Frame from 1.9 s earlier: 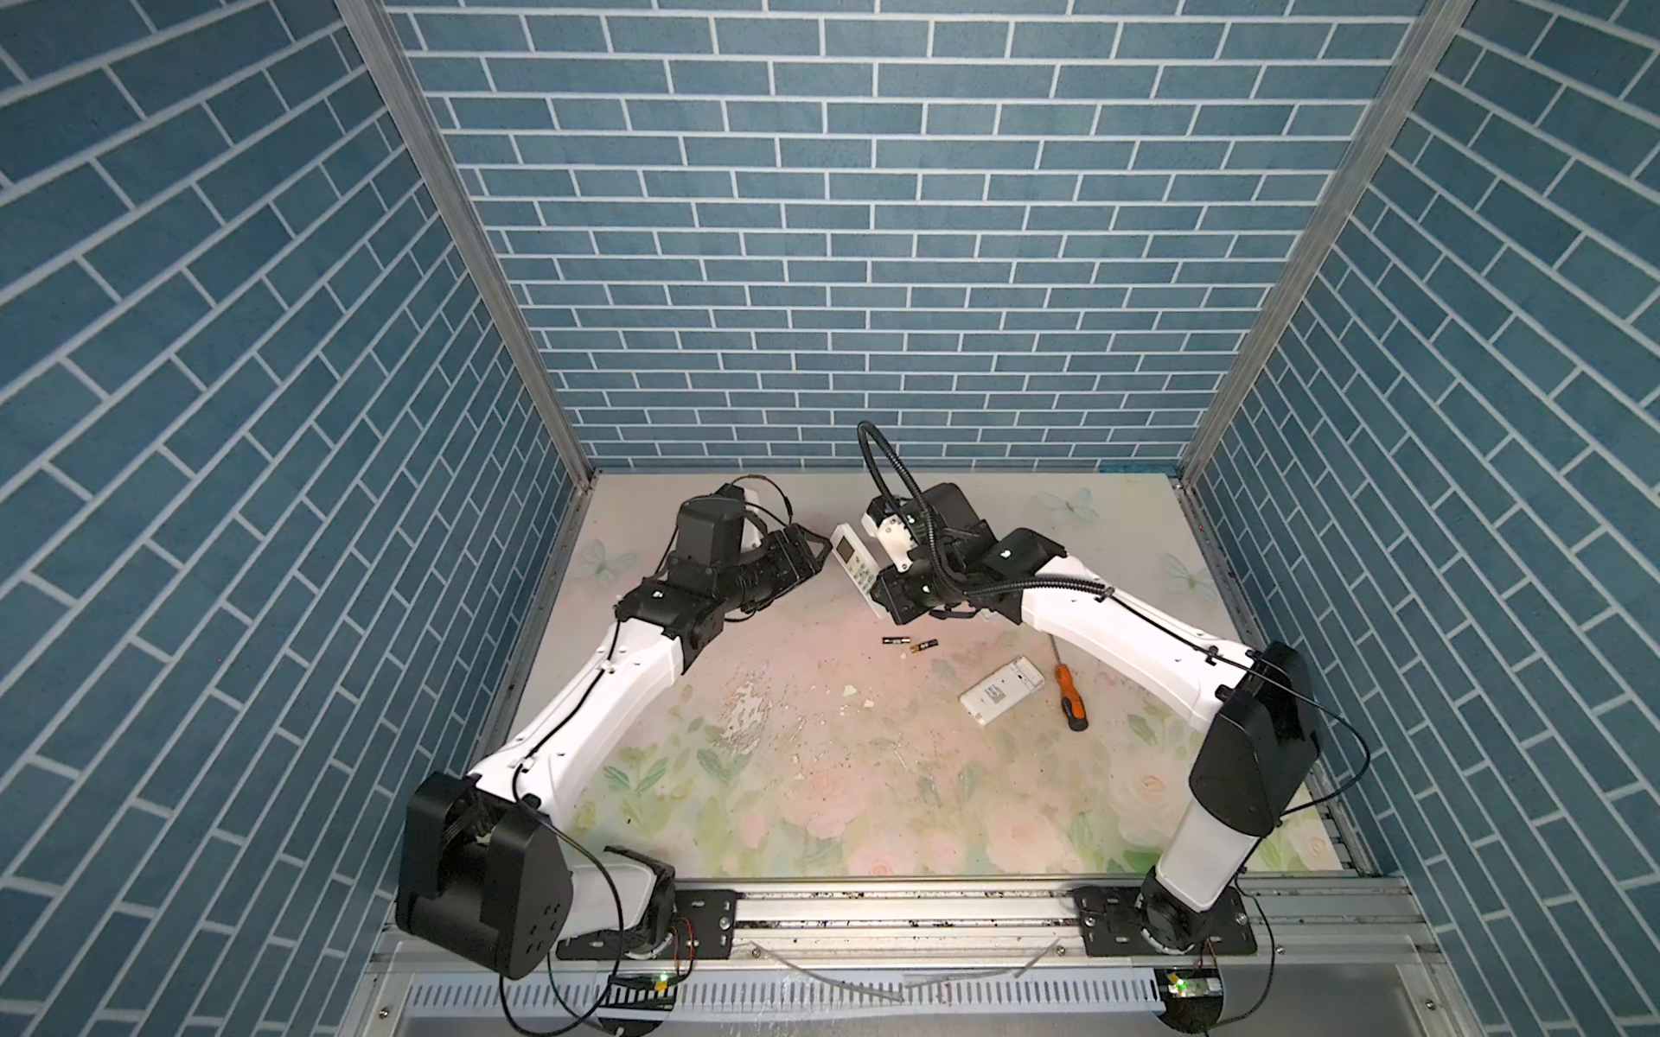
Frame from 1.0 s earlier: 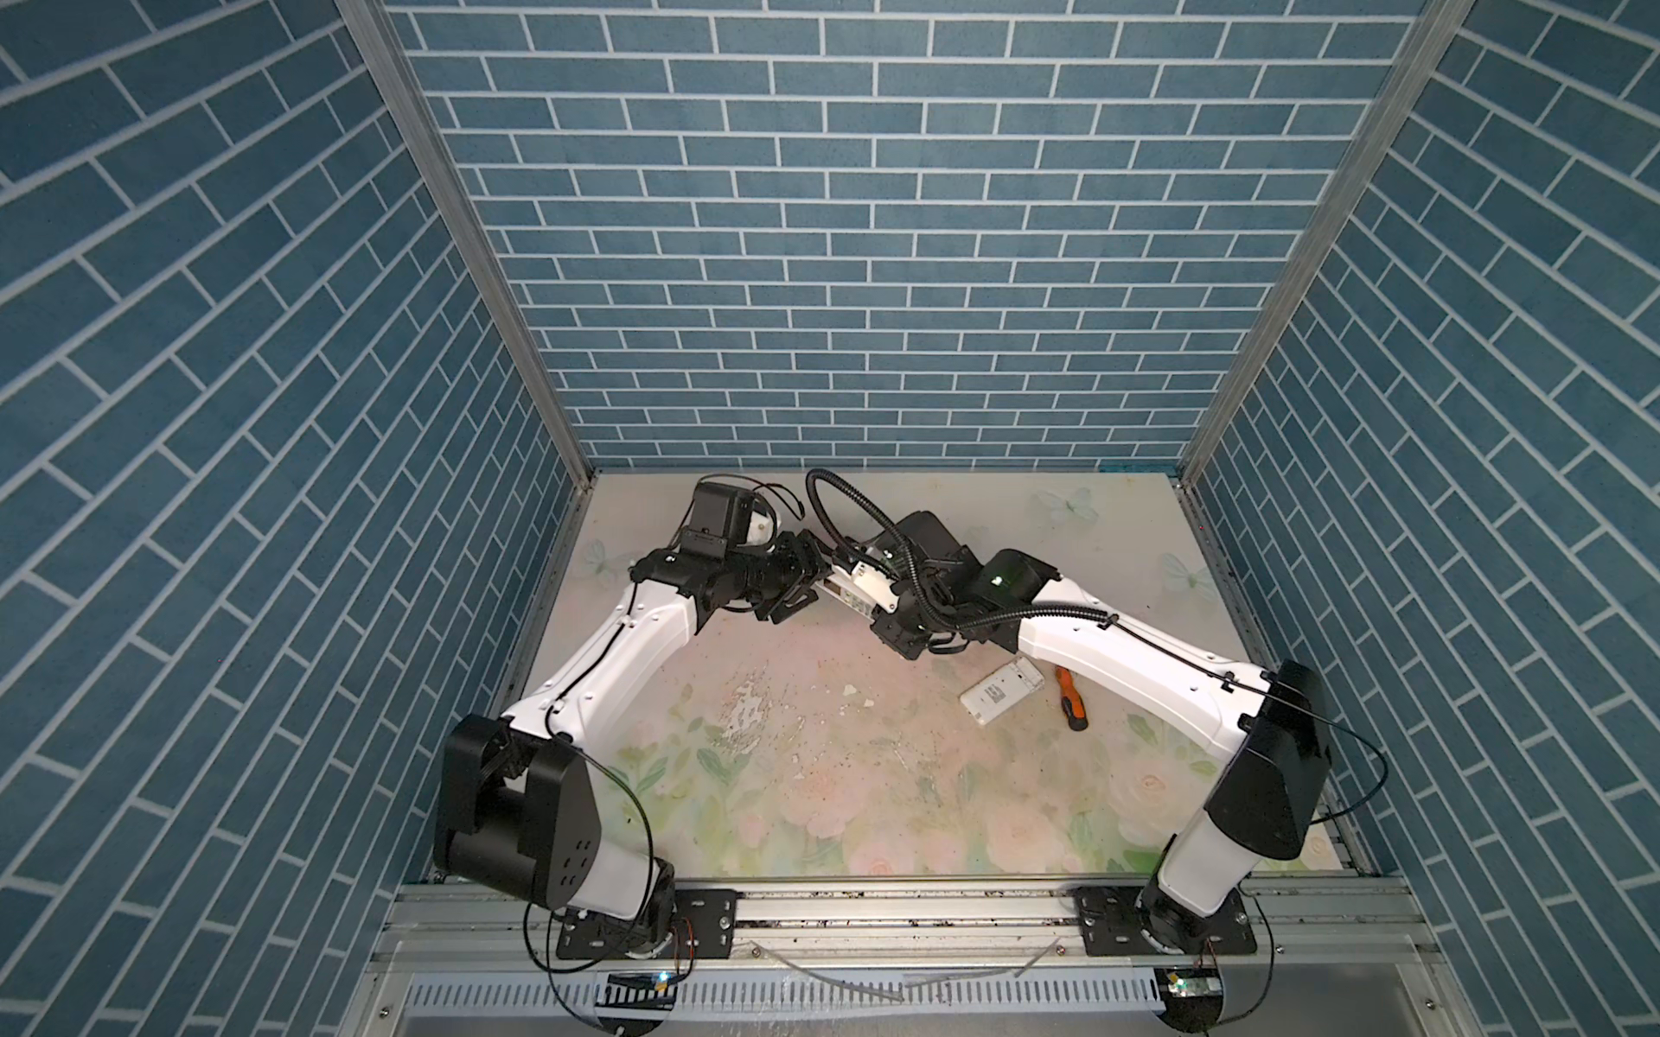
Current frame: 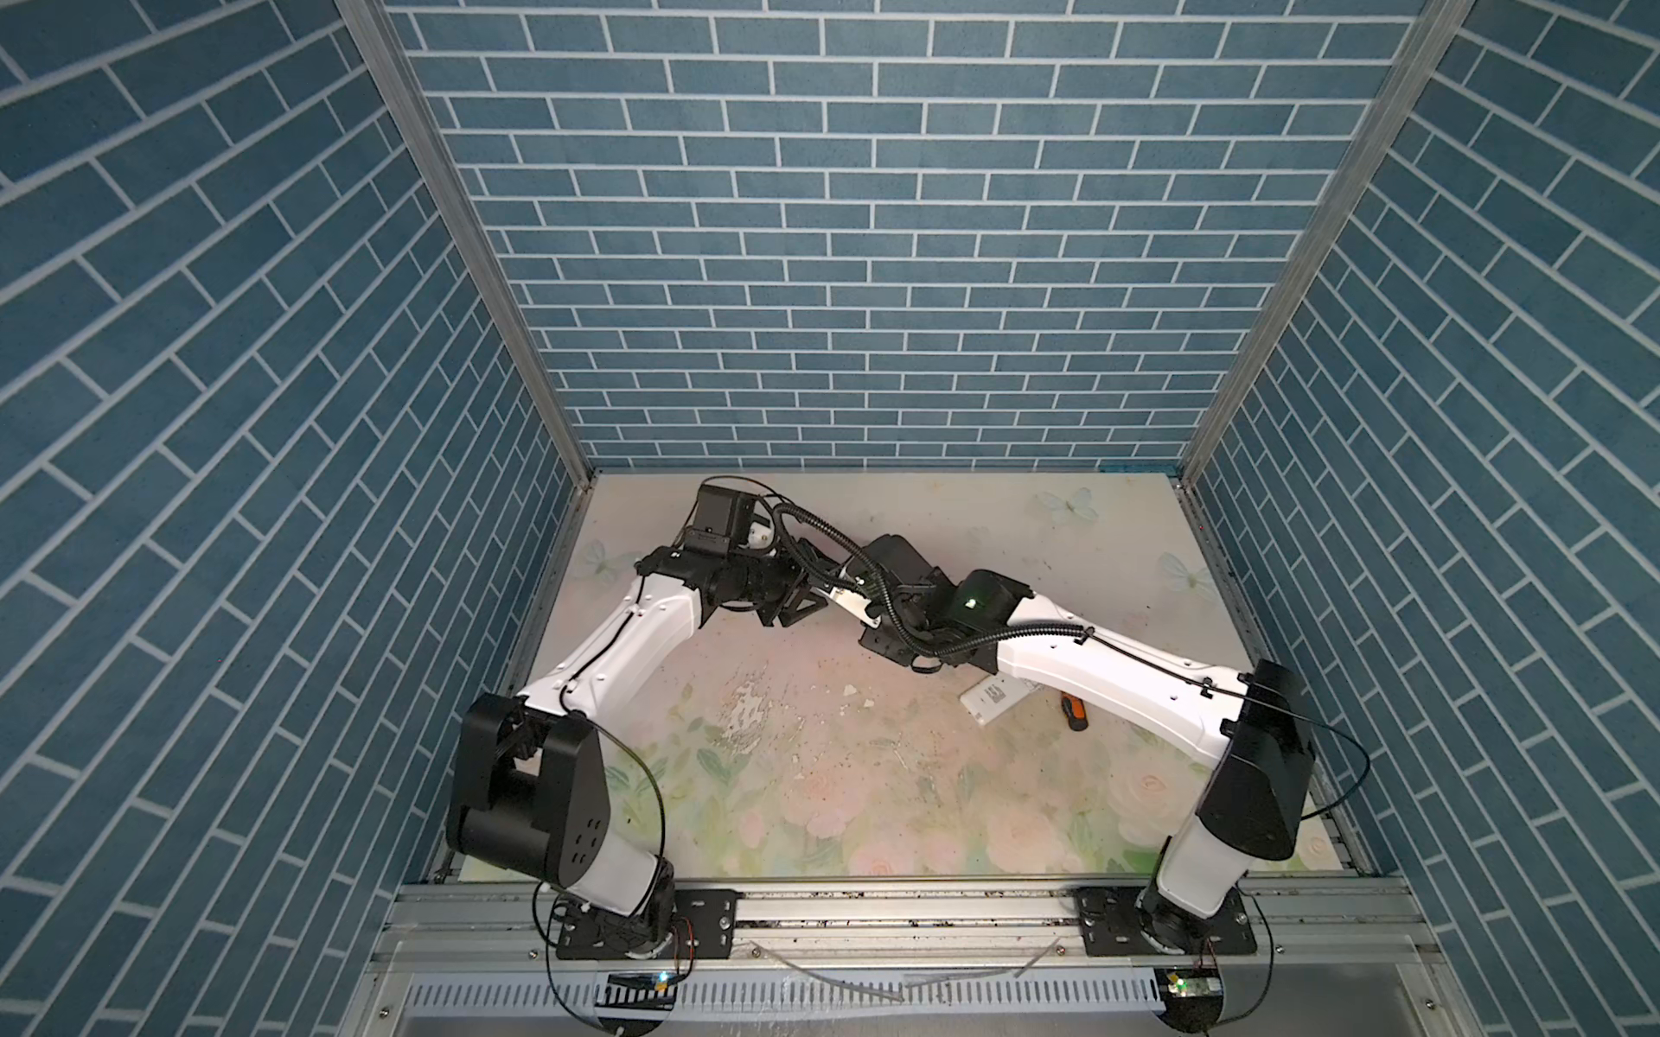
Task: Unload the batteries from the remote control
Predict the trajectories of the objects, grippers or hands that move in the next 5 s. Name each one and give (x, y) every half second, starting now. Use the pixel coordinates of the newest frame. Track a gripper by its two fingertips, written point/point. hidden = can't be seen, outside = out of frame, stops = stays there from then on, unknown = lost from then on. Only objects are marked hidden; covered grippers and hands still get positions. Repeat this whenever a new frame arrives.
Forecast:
robot's left gripper: (827, 599)/(845, 572) (835, 586)/(843, 570) (835, 586)/(840, 573) (833, 581)/(837, 569) (832, 567)/(836, 557) (831, 555)/(835, 546) (832, 560)/(835, 551) (823, 545)/(825, 536) (823, 566)/(826, 560) (838, 569)/(841, 565) (840, 572)/(843, 569)
robot's right gripper: (876, 609)/(881, 599) (873, 605)/(878, 594) (872, 603)/(876, 593) (871, 597)/(875, 587) (868, 588)/(875, 572) (861, 579)/(877, 550) (868, 595)/(889, 557) (874, 626)/(902, 582) (927, 572)/(959, 559) (940, 565)/(959, 574) (920, 560)/(936, 571)

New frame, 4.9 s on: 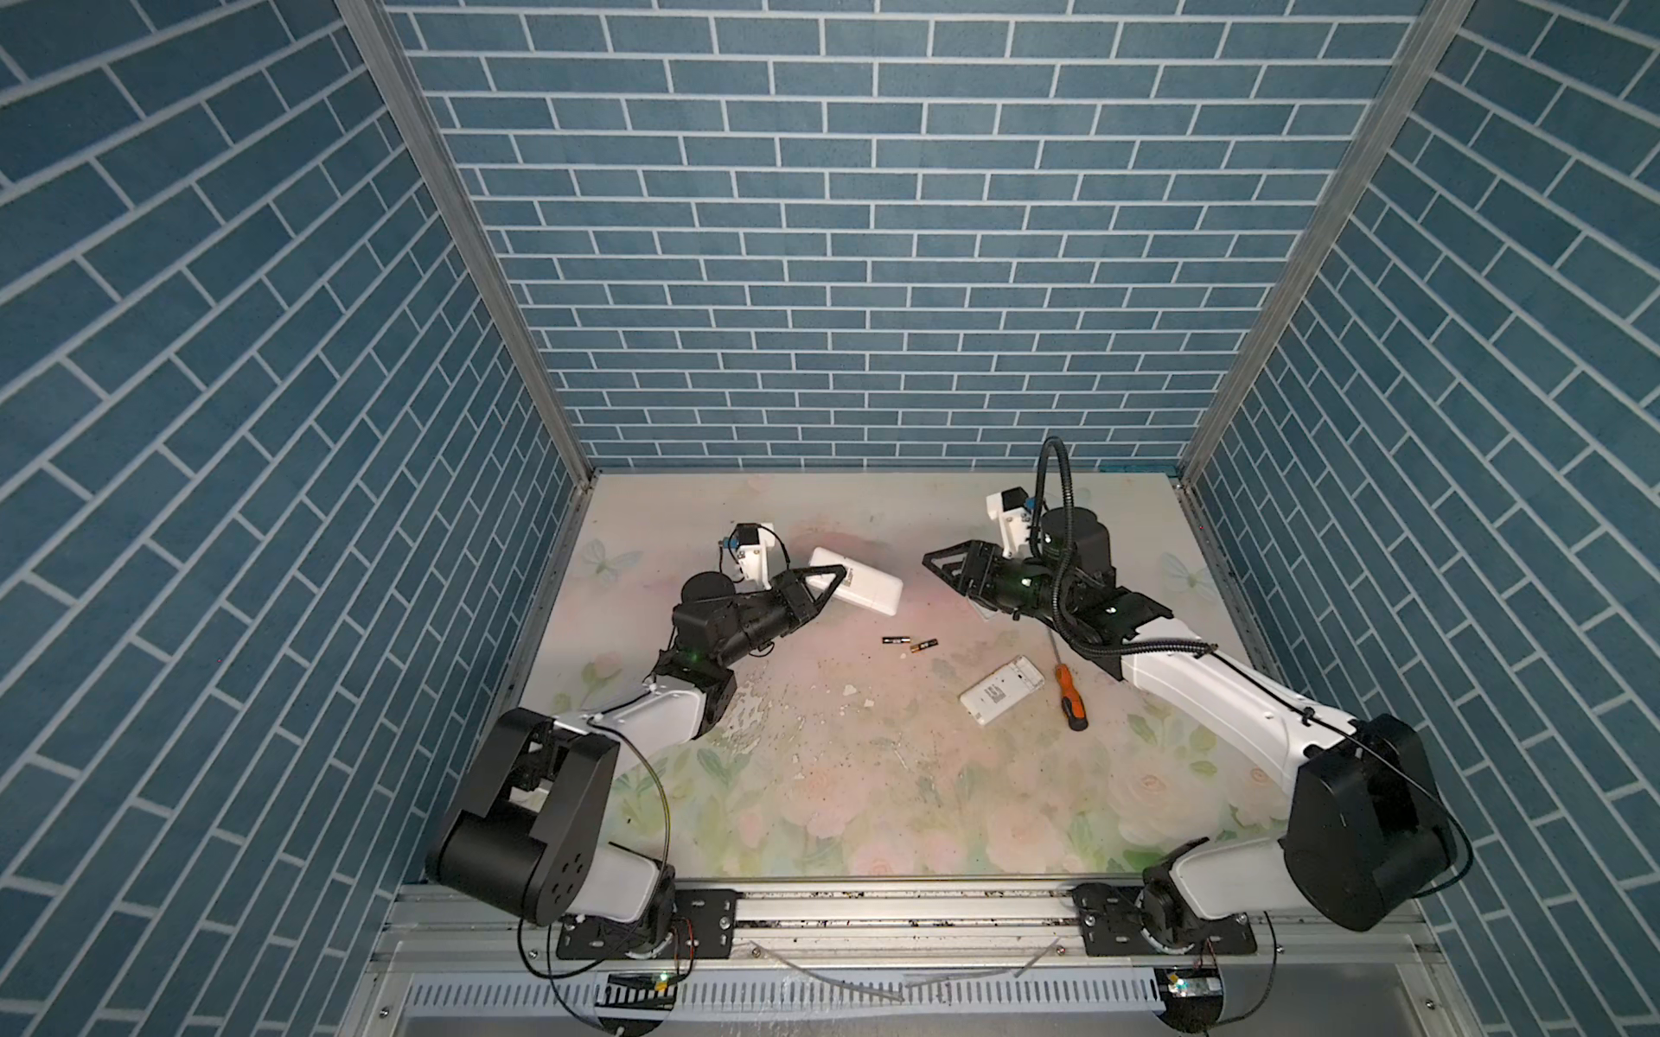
small white battery cover: (887, 594) (888, 590) (890, 586) (890, 580) (890, 579) (890, 580) (890, 580) (890, 578) (890, 574) (892, 568) (905, 557)
robot's right gripper: (926, 558)/(942, 569) (888, 584)/(903, 594) (882, 578)/(894, 585) (884, 574)/(893, 580) (886, 569)/(896, 575) (889, 576)/(897, 582) (886, 578)/(897, 584) (888, 585)/(896, 589) (889, 583)/(897, 587) (886, 576)/(889, 577) (894, 571)/(895, 571)

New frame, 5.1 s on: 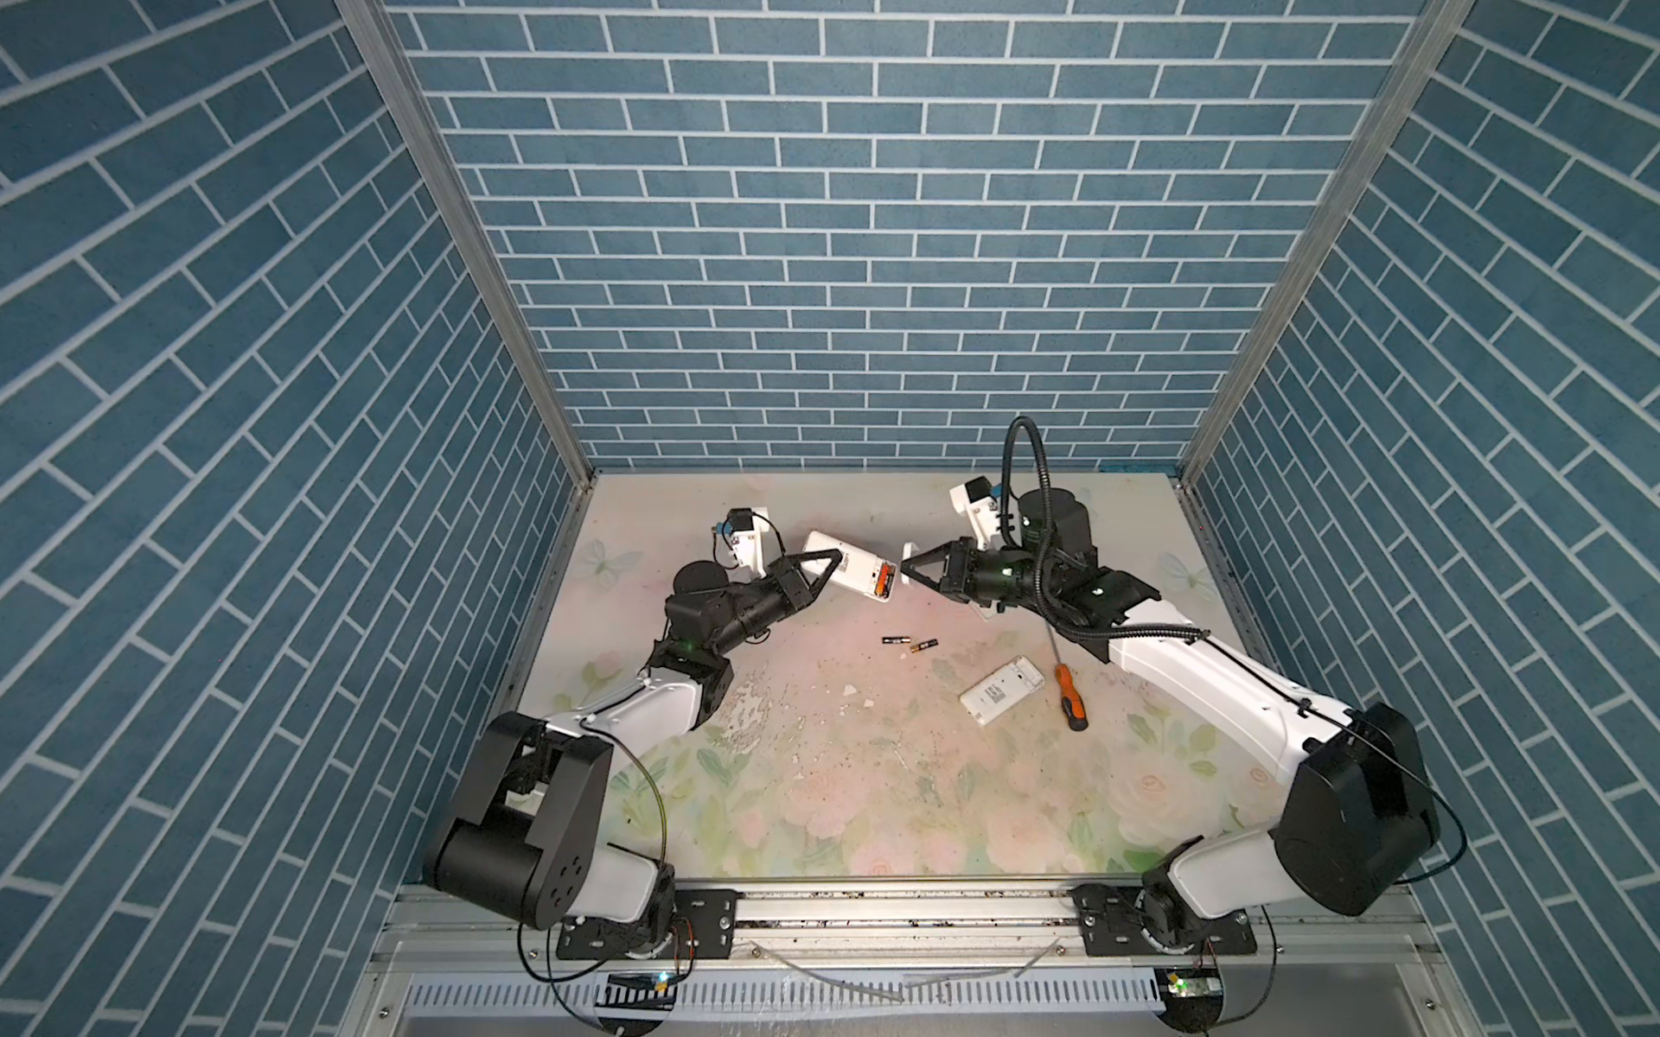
white remote control: (851, 568) (838, 600) (825, 633) (814, 666) (809, 682) (812, 697) (825, 697) (825, 703) (820, 718) stops
small white battery cover: (908, 555) (965, 566) (1022, 578) (1022, 578) hidden (1022, 578) hidden hidden hidden hidden (1022, 578)
robot's left gripper: (835, 557)/(839, 555) (828, 592)/(832, 590) (813, 623)/(818, 620) (802, 657)/(808, 654) (801, 675)/(806, 671) (802, 692)/(808, 688) (813, 692)/(819, 688) (804, 701)/(815, 694) (773, 720)/(794, 709) (771, 717)/(798, 704) (765, 699)/(798, 687)
robot's right gripper: (904, 565)/(905, 566) (970, 555)/(971, 556) (1009, 595)/(1010, 595) (1023, 602)/(1024, 602) (1012, 581)/(1021, 586) (1011, 562)/(1026, 569) (999, 559)/(1016, 565) (1003, 560)/(1022, 565) (1002, 561)/(1021, 566) (1019, 584)/(1040, 589) (1050, 664)/(1075, 668)

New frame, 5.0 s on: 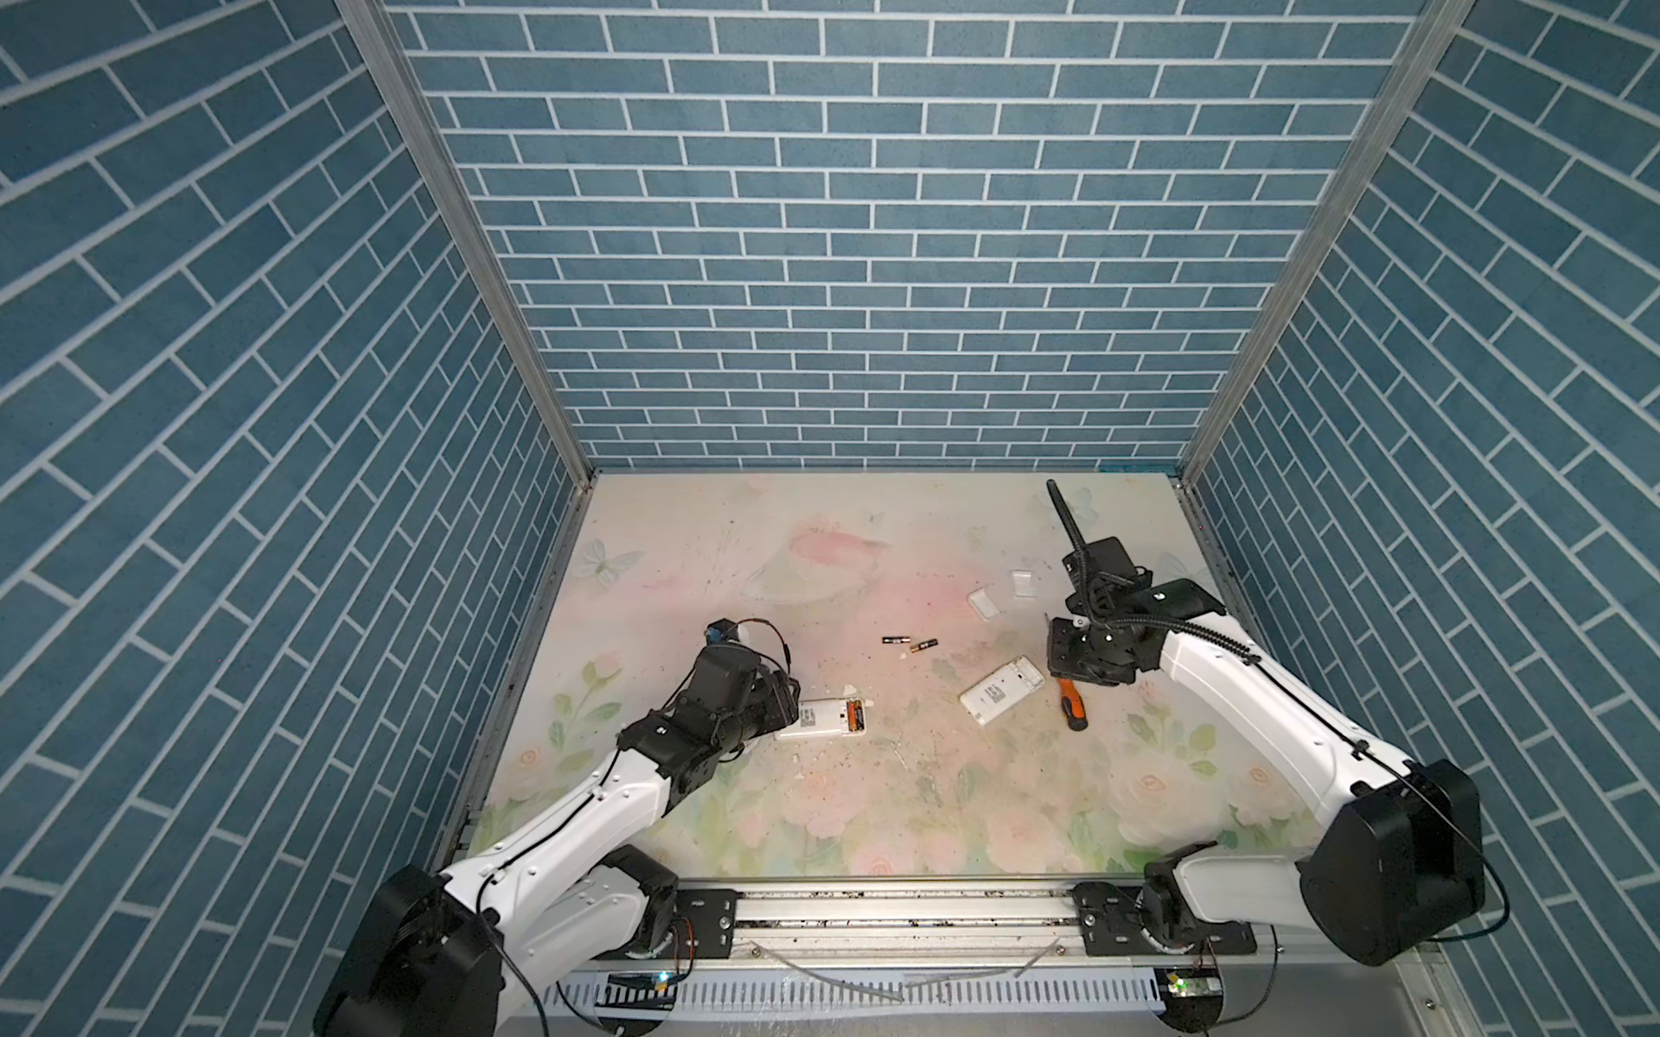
orange-handled screwdriver: (1066, 679) (1066, 679) (1066, 679) (1047, 662) (999, 625) (954, 609) (936, 607) (936, 604) (936, 600) (934, 583) (935, 544)
robot's left gripper: (765, 699)/(798, 687) (764, 692)/(798, 683) (762, 684)/(797, 675) (783, 665)/(818, 656) (862, 625)/(887, 617) (916, 609)/(937, 604) (945, 614)/(962, 610) (949, 607)/(966, 602) (950, 604)/(958, 601) (942, 577)/(948, 572) (944, 528)/(948, 522)
robot's right gripper: (1050, 664)/(1075, 668) (1061, 699)/(1089, 705) (1057, 711)/(1086, 717) (1063, 703)/(1082, 707) (997, 674)/(1015, 675) (954, 662)/(971, 661) (940, 660)/(956, 658) (938, 658)/(954, 657) (937, 659)/(953, 657) (940, 627)/(961, 626) (930, 590)/(952, 590)

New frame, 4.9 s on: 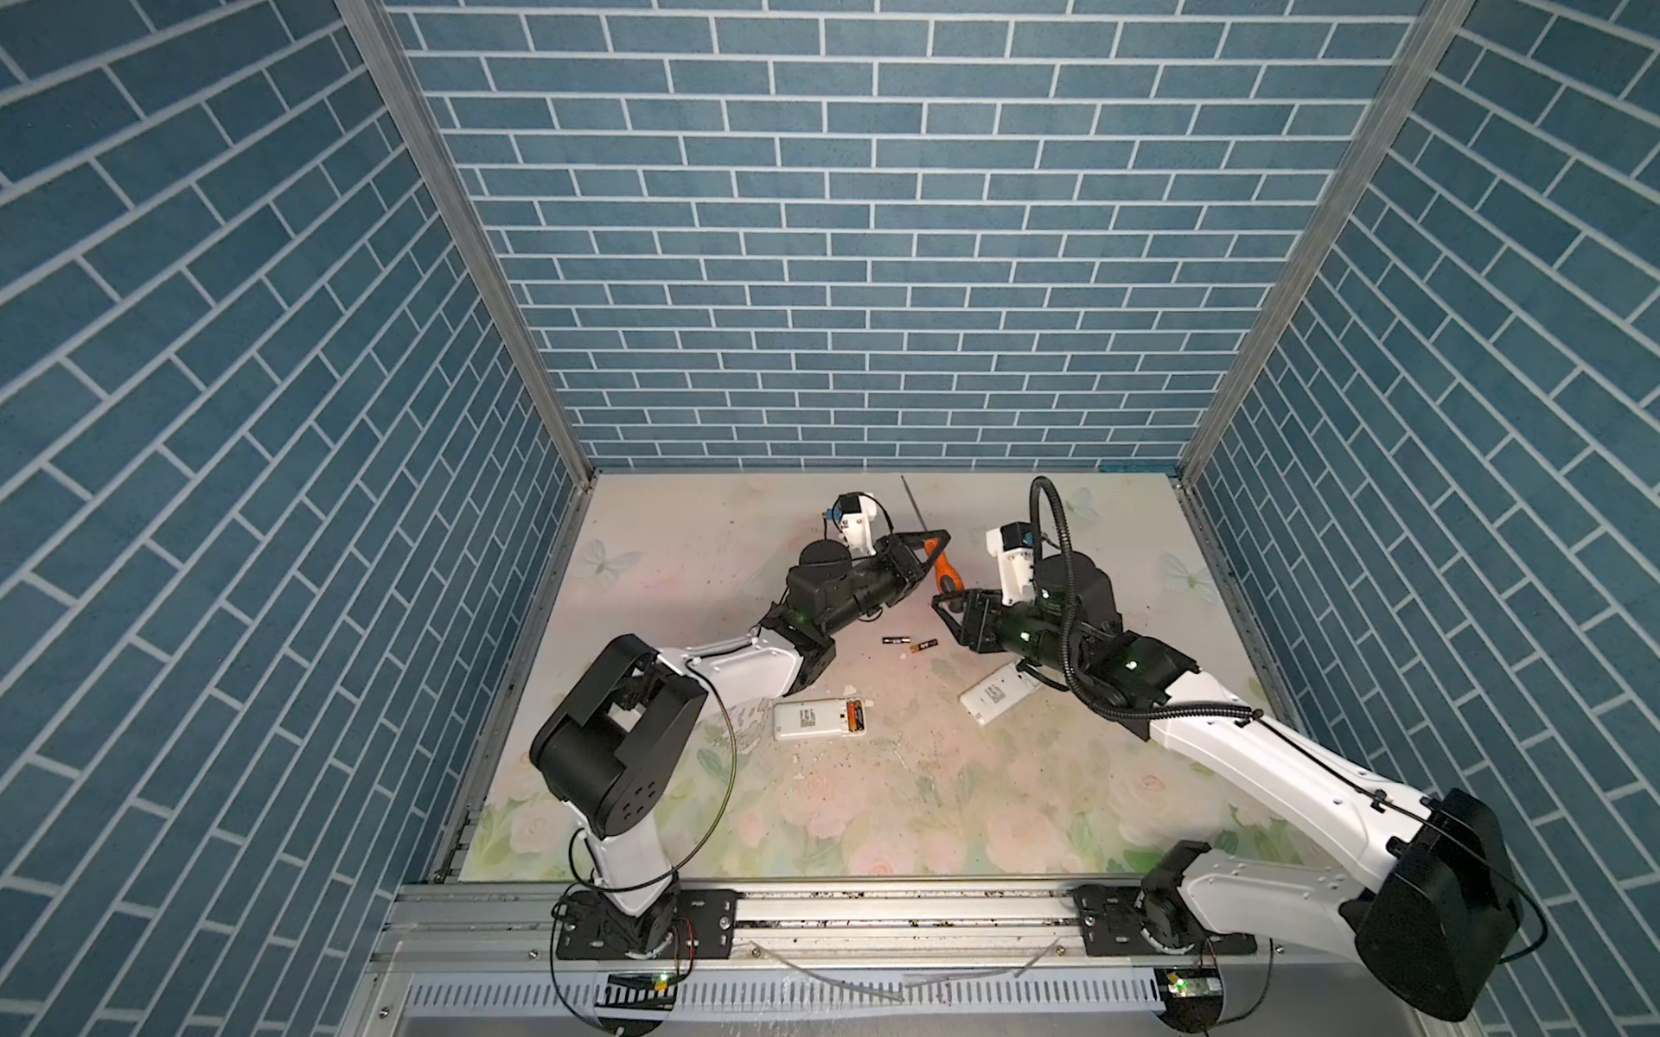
orange-handled screwdriver: (934, 547) (939, 534) (939, 529) (942, 531) (936, 531) (931, 539) (957, 555) (962, 582) (972, 621) stops
robot's left gripper: (942, 540)/(947, 534) (944, 515)/(947, 509) (943, 508)/(945, 502) (950, 517)/(953, 511) (950, 522)/(952, 515) (947, 535)/(948, 529) (932, 564)/(937, 553) (846, 575)/(857, 563) (790, 663)/(827, 656) (779, 700)/(813, 698) (789, 696)/(820, 694)
robot's right gripper: (934, 600)/(956, 601) (936, 562)/(955, 563) (938, 547)/(953, 548) (937, 544)/(954, 545) (940, 544)/(952, 544) (938, 557)/(951, 555) (956, 569)/(970, 568) (973, 585)/(988, 583) (969, 634)/(984, 630) stops

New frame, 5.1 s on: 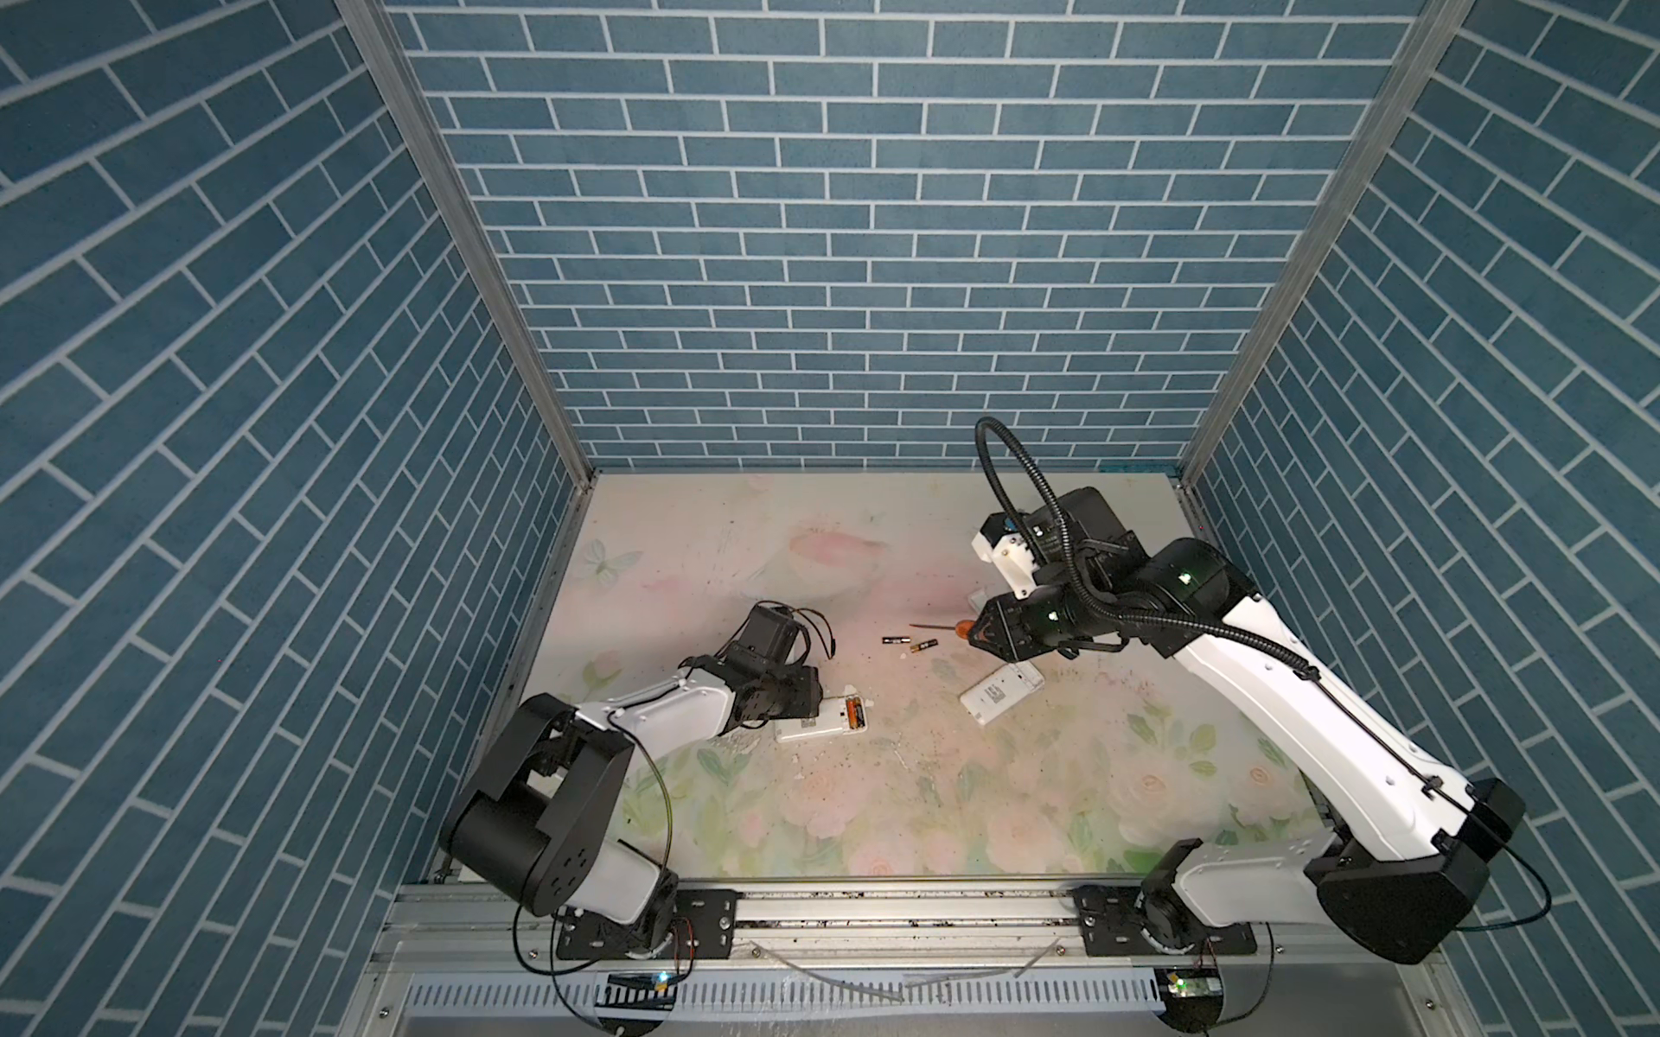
white remote control: (820, 718) (824, 720) (827, 721) (827, 721) (827, 721) (831, 721) (839, 723) (866, 733) (885, 740) stops
orange-handled screwdriver: (970, 627) (970, 630) (970, 640) (968, 641) (966, 639) (967, 640) (971, 646) (987, 667) (996, 694) (983, 707) (975, 705)
robot's left gripper: (791, 697)/(821, 695) (781, 717)/(814, 713) (775, 728)/(815, 732) (772, 717)/(830, 740) (786, 714)/(840, 740) (787, 725)/(832, 747) (801, 738)/(831, 753) (847, 746)/(872, 771) (858, 745)/(879, 773) stops
robot's right gripper: (971, 638)/(986, 633) (969, 638)/(984, 633) (968, 648)/(982, 643) (969, 651)/(983, 646) (969, 648)/(984, 642) (965, 644)/(979, 639) (965, 647)/(979, 642) (982, 666)/(997, 661) (1002, 704)/(1017, 697) (980, 713)/(993, 705) (974, 716)/(987, 708)

